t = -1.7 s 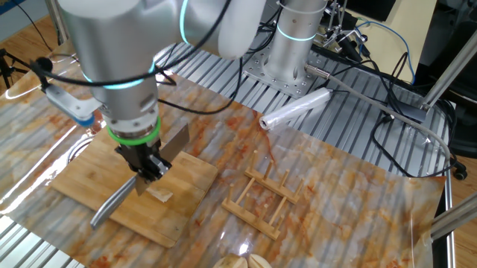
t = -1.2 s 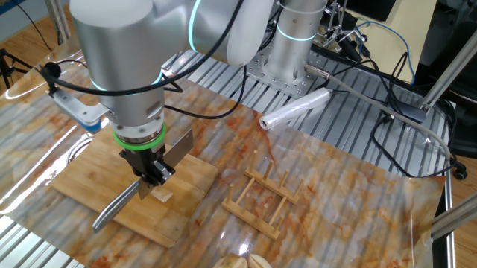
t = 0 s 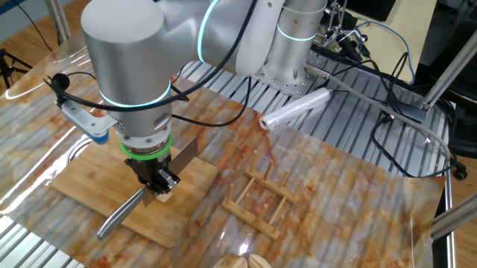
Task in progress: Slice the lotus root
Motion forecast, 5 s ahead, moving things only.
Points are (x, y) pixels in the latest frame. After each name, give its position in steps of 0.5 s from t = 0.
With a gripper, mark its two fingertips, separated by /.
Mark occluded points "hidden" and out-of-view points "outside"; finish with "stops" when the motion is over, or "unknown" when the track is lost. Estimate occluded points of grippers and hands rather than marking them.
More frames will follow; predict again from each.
steel cleaver: (154, 185) (155, 185) (156, 185) (156, 187) (157, 191) (158, 191) (159, 191) (160, 191) (161, 191) (162, 187) (163, 178)
gripper: (157, 193)/(156, 193) (156, 194)/(156, 193) (157, 193)/(157, 193) (157, 194)/(156, 194) (158, 199)/(158, 199) (159, 201)/(159, 200) (160, 200)/(160, 200) (161, 203)/(160, 203) (162, 202)/(162, 201) (165, 194)/(165, 194) (165, 187)/(165, 187)

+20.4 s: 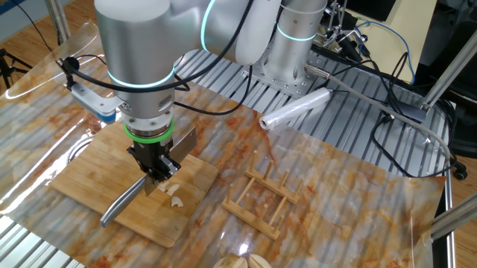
steel cleaver: (155, 174) (155, 174) (156, 176) (157, 176) (157, 176) (157, 176) (154, 178) (155, 177) (156, 183) (154, 185) (154, 181)
gripper: (157, 183)/(156, 183) (156, 182)/(156, 182) (158, 186)/(158, 186) (159, 186)/(158, 186) (159, 186)/(159, 185) (159, 186)/(158, 186) (157, 188)/(157, 188) (158, 184)/(157, 184) (158, 194)/(158, 193) (155, 195)/(155, 194) (157, 190)/(157, 190)

